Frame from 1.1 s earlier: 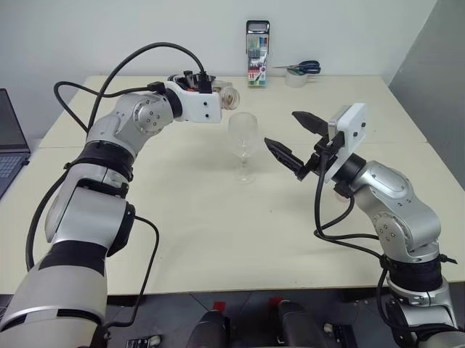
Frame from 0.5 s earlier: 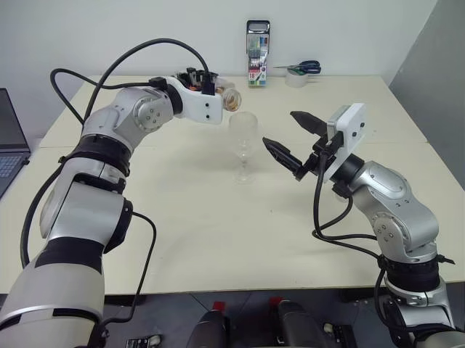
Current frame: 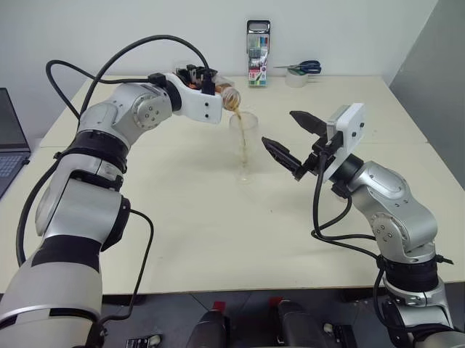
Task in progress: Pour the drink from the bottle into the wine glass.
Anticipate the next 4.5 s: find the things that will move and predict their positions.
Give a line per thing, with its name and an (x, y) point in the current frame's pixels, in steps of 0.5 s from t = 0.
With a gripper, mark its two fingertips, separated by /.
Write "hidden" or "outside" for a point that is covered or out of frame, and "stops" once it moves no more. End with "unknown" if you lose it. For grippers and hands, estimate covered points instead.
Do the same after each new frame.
clear plastic drink bottle: (206, 83) (204, 88) (203, 84) (203, 82) (202, 79) (202, 76) (202, 69) (163, 83) (153, 139) (155, 148)
left gripper: (207, 69)/(201, 89) (206, 73)/(199, 94) (206, 70)/(198, 90) (205, 67)/(198, 87) (205, 65)/(197, 85) (202, 63)/(200, 82) (195, 61)/(210, 75) (150, 82)/(177, 80) (140, 137)/(166, 133) (144, 145)/(169, 141)
right gripper: (262, 137)/(289, 112) (262, 138)/(289, 113) (262, 140)/(289, 115) (264, 145)/(292, 121) (266, 148)/(294, 124) (266, 149)/(295, 125) (265, 150)/(293, 126) (267, 172)/(290, 143) (264, 198)/(283, 165) (266, 185)/(286, 155)

